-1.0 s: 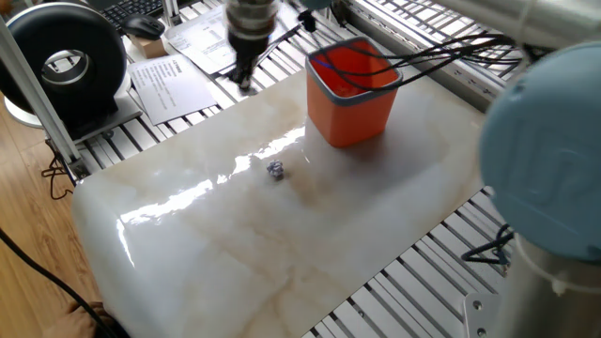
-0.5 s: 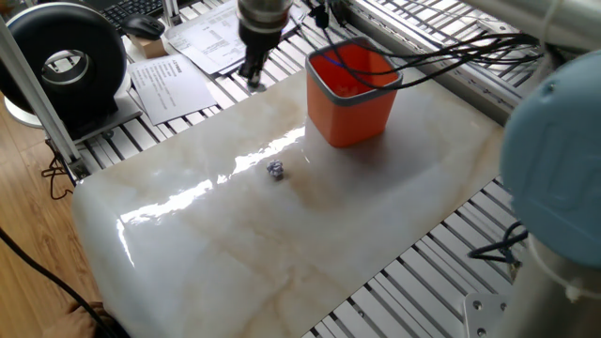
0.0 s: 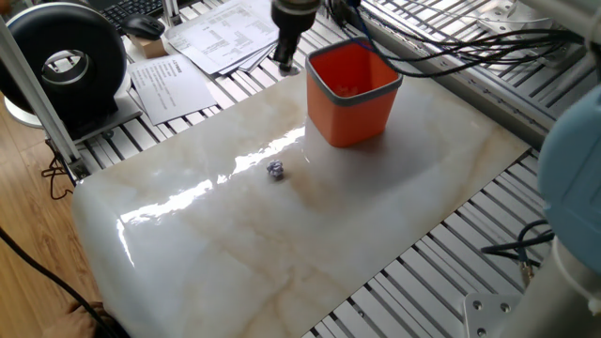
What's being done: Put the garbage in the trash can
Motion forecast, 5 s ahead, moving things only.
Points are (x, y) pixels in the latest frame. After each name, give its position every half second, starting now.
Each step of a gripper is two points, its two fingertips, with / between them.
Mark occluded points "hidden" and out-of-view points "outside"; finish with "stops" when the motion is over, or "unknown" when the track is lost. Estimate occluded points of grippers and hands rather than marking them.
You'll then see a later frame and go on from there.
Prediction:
crumpled gray paper ball: (289, 69) (306, 67) (320, 64) (335, 58) hidden hidden hidden hidden hidden hidden hidden
gripper: (284, 69)/(284, 68) (290, 70)/(290, 70) (327, 57)/(327, 56) (328, 69)/(332, 39) (318, 72)/(321, 46) (291, 78)/(292, 75) (280, 103)/(292, 79) (277, 123)/(290, 95) (273, 145)/(286, 117) (270, 162)/(283, 135) (263, 174)/(277, 150)

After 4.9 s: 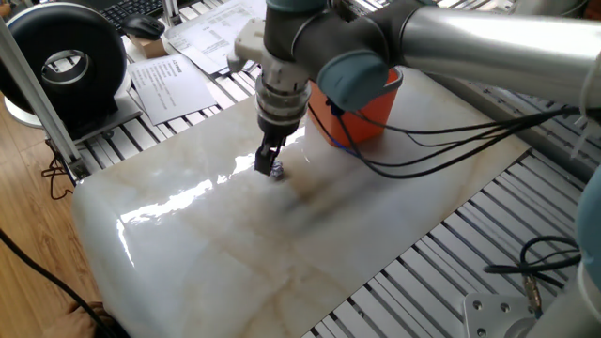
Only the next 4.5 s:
crumpled printed paper ball: (275, 169) (274, 170) (275, 165) (281, 147) (300, 121) (329, 90) (342, 71) (339, 81) hidden hidden
gripper: (265, 172)/(278, 147) (264, 176)/(273, 161) (275, 167)/(276, 166) (282, 147)/(282, 146) (305, 119)/(305, 119) (328, 96)/(328, 95) (343, 66)/(343, 66) (340, 81)/(336, 41) (338, 80)/(333, 50) (311, 94)/(311, 94)

